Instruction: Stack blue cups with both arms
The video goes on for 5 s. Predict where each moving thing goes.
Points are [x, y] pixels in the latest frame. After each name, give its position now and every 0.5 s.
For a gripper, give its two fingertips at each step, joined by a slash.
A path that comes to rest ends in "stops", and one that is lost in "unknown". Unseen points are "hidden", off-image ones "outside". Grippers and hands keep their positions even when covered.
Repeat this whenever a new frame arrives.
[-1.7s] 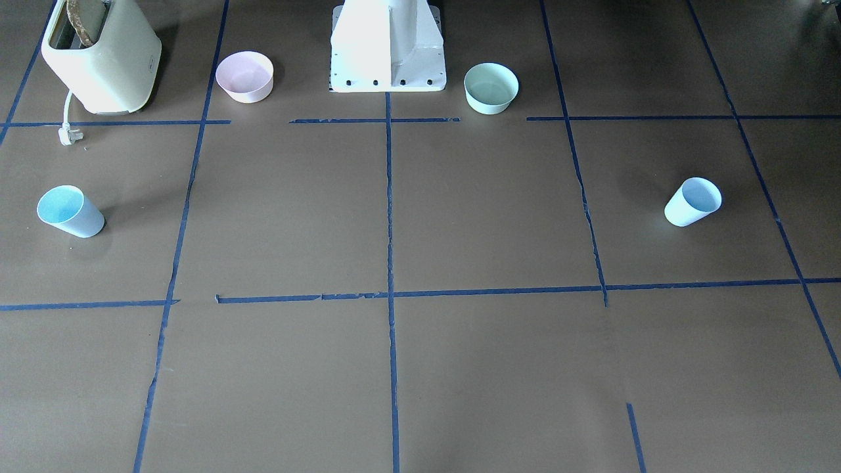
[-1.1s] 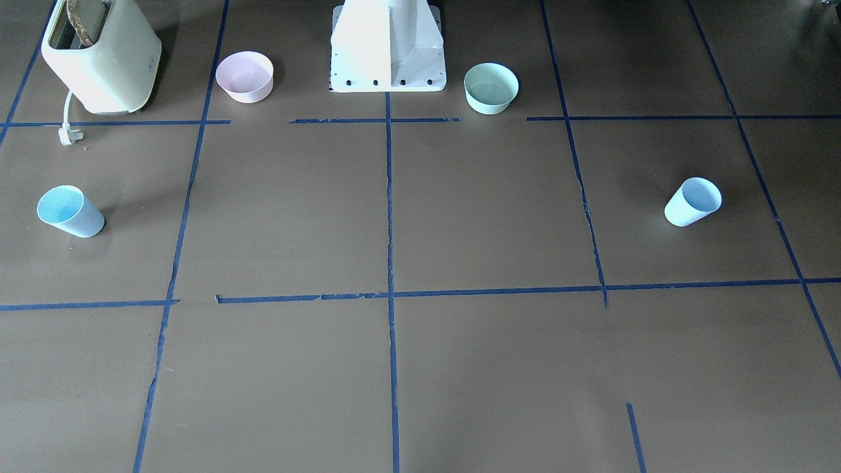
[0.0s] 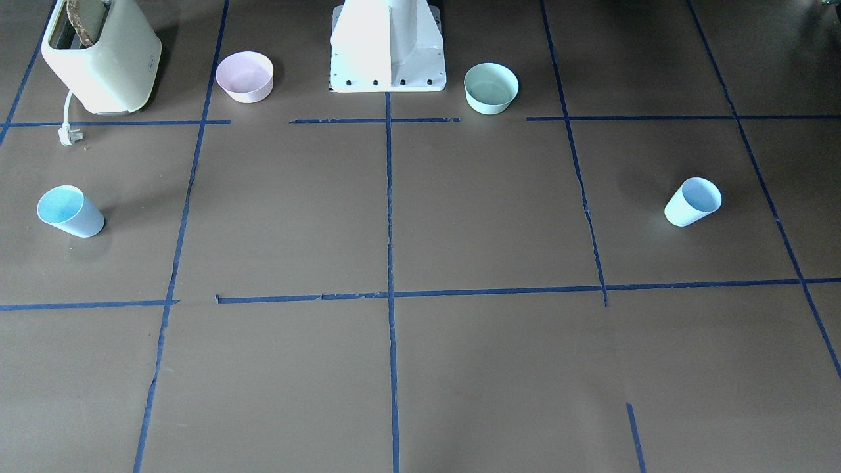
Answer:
light blue cup: [692, 202] [692, 202] [692, 202] [692, 202] [692, 202] [691, 202] [632, 206] [573, 210] [515, 214] [460, 214] [405, 213]
robot's left gripper: outside outside/[820, 156] [781, 179]/[739, 177] [743, 188]/[702, 187] [733, 201]/[693, 201] [717, 207]/[692, 207] [694, 203]/[693, 203] [658, 212]/[657, 211] [529, 219]/[528, 219] [423, 219]/[421, 219] [413, 215]/[406, 215]

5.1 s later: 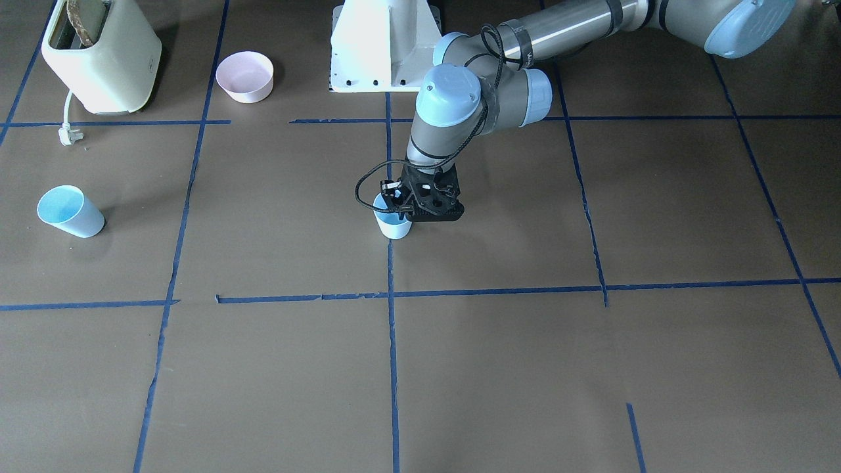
light blue cup: [71, 212] [71, 212] [71, 212] [71, 212] [71, 212] [71, 212] [71, 212] [71, 212] [71, 212] [79, 212] [128, 215]
robot's left gripper: [417, 215]/[402, 215] [439, 204]/[392, 204] [526, 197]/[476, 192] [730, 207]/[677, 195] outside/[825, 152] outside stops
robot's right gripper: outside outside outside outside outside outside [17, 192]/outside [53, 206]/[5, 212] [69, 209]/[23, 214] [74, 214]/[48, 218] [71, 217]/[70, 217]

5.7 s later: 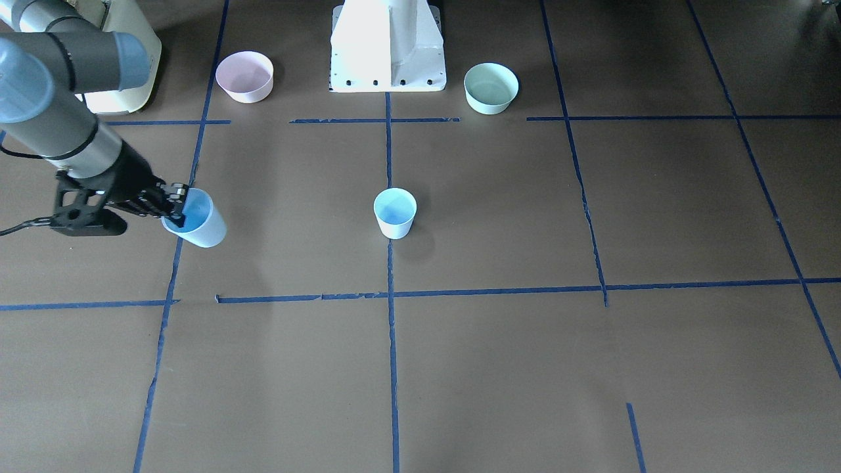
light blue cup: [195, 218] [305, 194] [381, 182] [394, 193] [395, 207] stops
robot's right gripper: [182, 224]/[180, 224] [317, 191]/[315, 191] [370, 184]/[368, 184] [378, 194]/[376, 194] [389, 197]/[368, 192] [370, 211]/[320, 203] [197, 247]/[140, 251] outside outside outside outside

